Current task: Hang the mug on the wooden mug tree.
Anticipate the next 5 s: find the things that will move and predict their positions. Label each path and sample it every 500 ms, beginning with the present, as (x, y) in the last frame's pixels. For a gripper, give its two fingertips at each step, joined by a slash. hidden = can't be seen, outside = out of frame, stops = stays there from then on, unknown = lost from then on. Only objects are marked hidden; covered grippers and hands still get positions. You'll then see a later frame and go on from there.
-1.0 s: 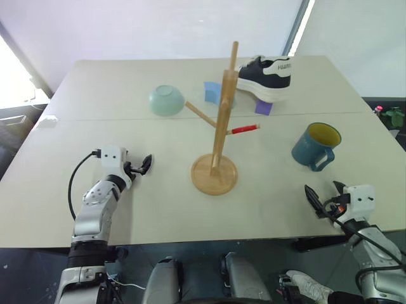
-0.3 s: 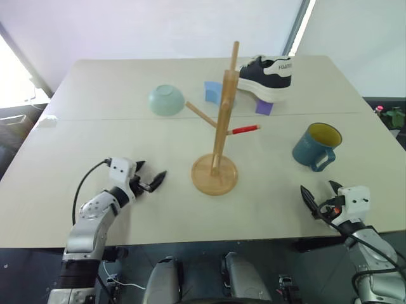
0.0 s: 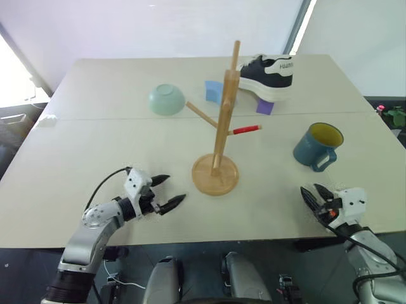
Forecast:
teal mug with yellow interior: (318, 146) (318, 146) (325, 146) (325, 146) (325, 146) (325, 146) (307, 160) (267, 166) (256, 162) (246, 158) (243, 158)
left gripper: (187, 194)/(171, 176) (205, 210)/(193, 182) (207, 210)/(195, 182) (209, 209)/(197, 181) (211, 209)/(199, 180) (213, 208)/(200, 179) (211, 207)/(199, 179) (207, 202)/(195, 174) (204, 188)/(191, 161) (201, 174)/(188, 148) (199, 166)/(185, 140)
right gripper: (301, 186)/(314, 184) (314, 164)/(317, 163) (338, 166)/(342, 165) (335, 164)/(338, 163) (331, 162)/(335, 161) (332, 162)/(335, 160) (320, 160)/(324, 157) (282, 150)/(285, 144) (269, 144)/(271, 132) (257, 137)/(256, 120) (242, 135)/(249, 105)

